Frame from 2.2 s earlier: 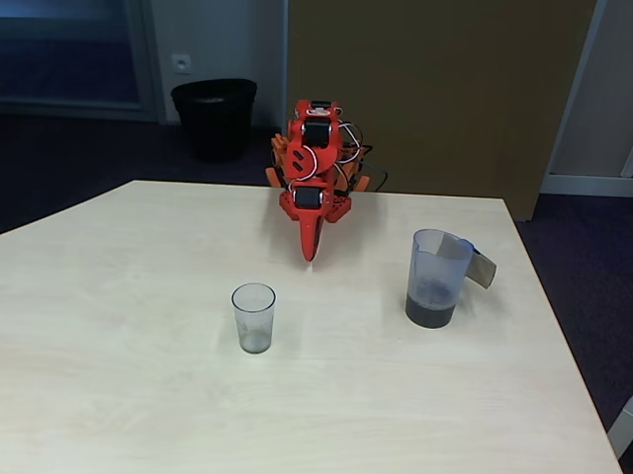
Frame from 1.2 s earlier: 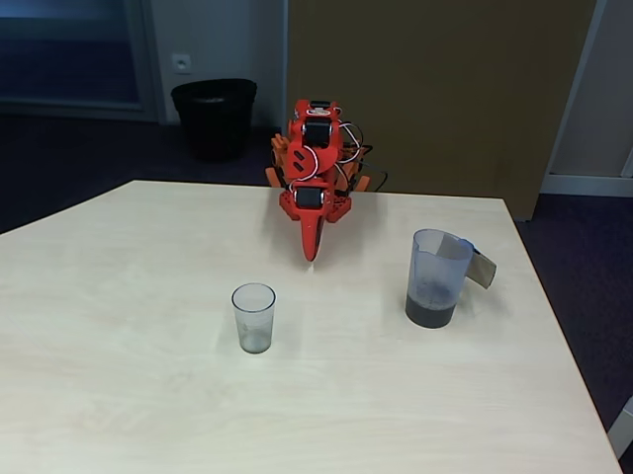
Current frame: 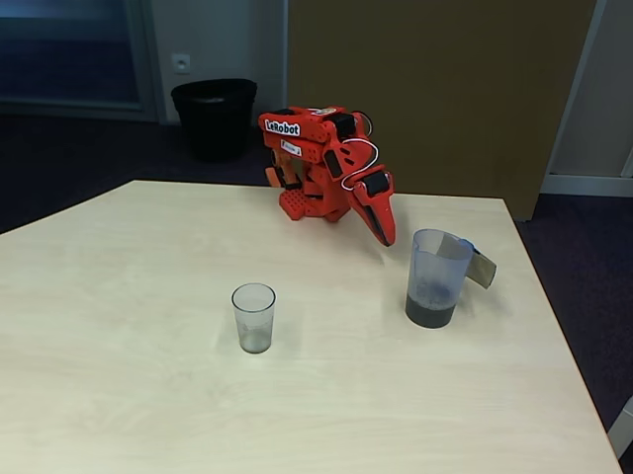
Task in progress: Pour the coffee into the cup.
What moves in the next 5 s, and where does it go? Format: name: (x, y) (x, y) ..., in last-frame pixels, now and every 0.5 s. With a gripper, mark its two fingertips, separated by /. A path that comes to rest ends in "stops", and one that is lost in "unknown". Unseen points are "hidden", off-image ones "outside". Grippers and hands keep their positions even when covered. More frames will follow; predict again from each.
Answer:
translucent blue pitcher: (441, 276) (441, 276) (441, 276) (441, 276) (441, 276) (441, 276) (441, 276) (441, 276) (442, 279) (441, 287) (437, 294)
gripper: (388, 248)/(388, 248) (401, 243)/(401, 243) (417, 236)/(417, 236) (443, 233)/(440, 236) (450, 237)/(437, 247) (458, 228)/(446, 240) (467, 231)/(455, 243) (475, 247)/(462, 258) (490, 252)/(478, 264) (486, 271)/(473, 281) (484, 272)/(472, 281)

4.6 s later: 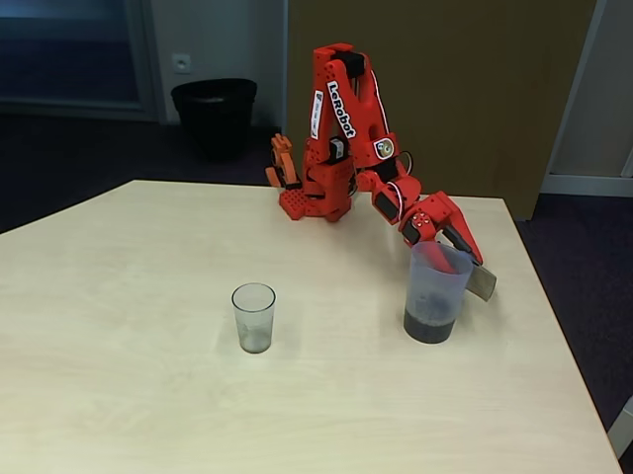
translucent blue pitcher: (440, 289) (436, 295) (432, 301) (432, 304) (432, 305) (431, 306) (431, 307) (432, 313) (427, 316) (410, 314) (389, 308)
gripper: (485, 271)/(473, 281) (483, 273)/(471, 281) (480, 274)/(473, 278) (479, 275)/(472, 280) (472, 279)/(463, 285) (467, 290)/(458, 295) (475, 294)/(466, 299) (478, 302)/(470, 307) (469, 304)/(467, 305) (455, 305)/(454, 306) (435, 289)/(434, 290)

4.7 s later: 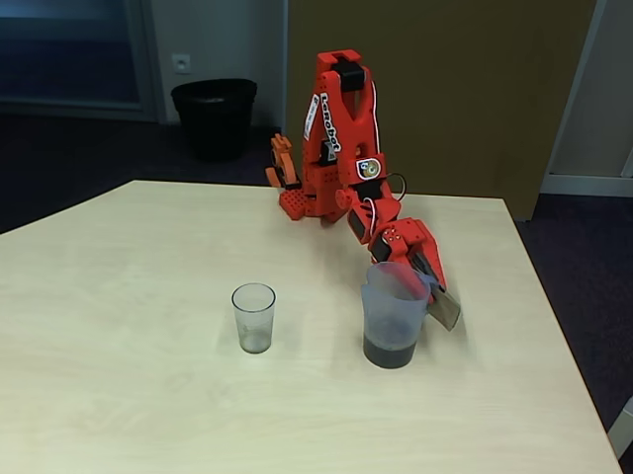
translucent blue pitcher: (400, 312) (381, 305) (363, 299) (347, 292) (343, 284) (337, 283) (332, 286) (328, 286) stops
gripper: (446, 300)/(445, 300) (426, 286)/(425, 286) (412, 283)/(411, 283) (406, 279)/(405, 279) (403, 268)/(402, 268) (389, 264)/(388, 264) (374, 265)/(373, 265) (377, 259)/(376, 260) (359, 261)/(358, 262) (357, 257)/(356, 258) (358, 255)/(356, 256)

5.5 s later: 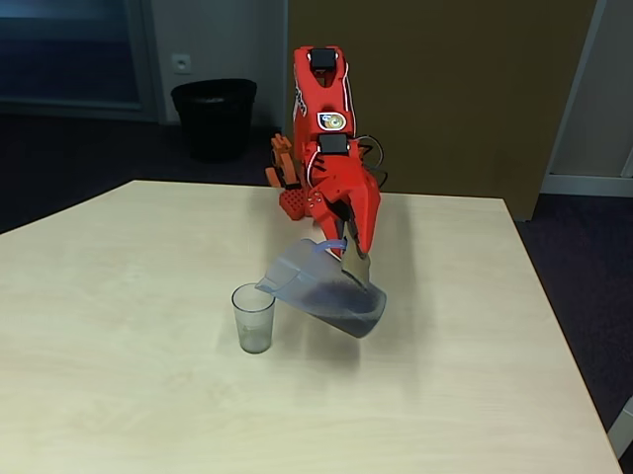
gripper: (363, 255)/(362, 256) (364, 254)/(363, 255) (363, 251)/(362, 252) (358, 250)/(358, 251) (351, 249)/(350, 250) (344, 245)/(343, 245) (344, 243)/(344, 244) (344, 242)/(344, 242) (344, 246)/(343, 246) (344, 242)/(344, 242) (344, 239)/(344, 240)

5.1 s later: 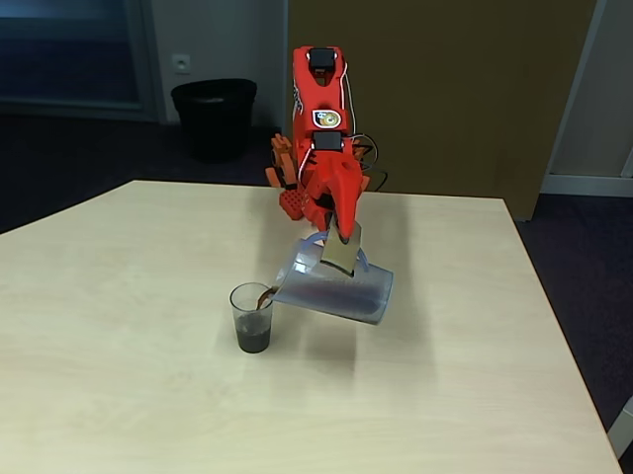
translucent blue pitcher: (333, 276) (332, 277) (331, 278) (323, 280) (323, 289) (387, 300) (443, 307) (453, 308) (450, 311) (450, 322) (446, 329)
gripper: (344, 239)/(344, 240) (344, 239)/(344, 240) (344, 241)/(344, 242) (345, 247)/(344, 247) (360, 263)/(359, 263) (454, 285)/(453, 286) (492, 294)/(492, 294) (501, 293)/(501, 293) (498, 292)/(497, 293) (493, 308)/(492, 309) (496, 309)/(491, 311)

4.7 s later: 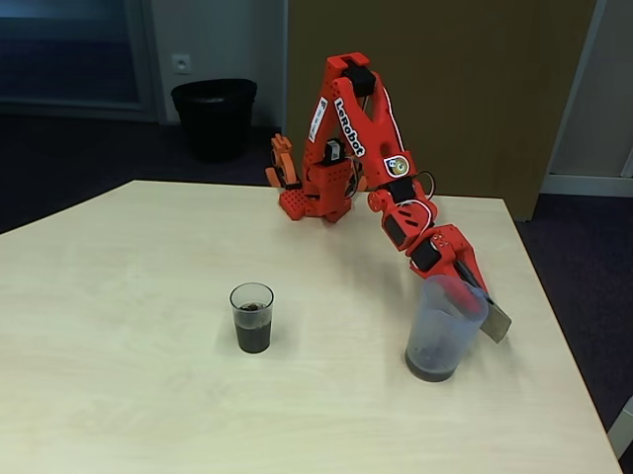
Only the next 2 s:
gripper: (494, 311)/(493, 311) (494, 309)/(486, 312) (489, 309)/(480, 314) (479, 290)/(470, 294) (445, 255)/(439, 257)

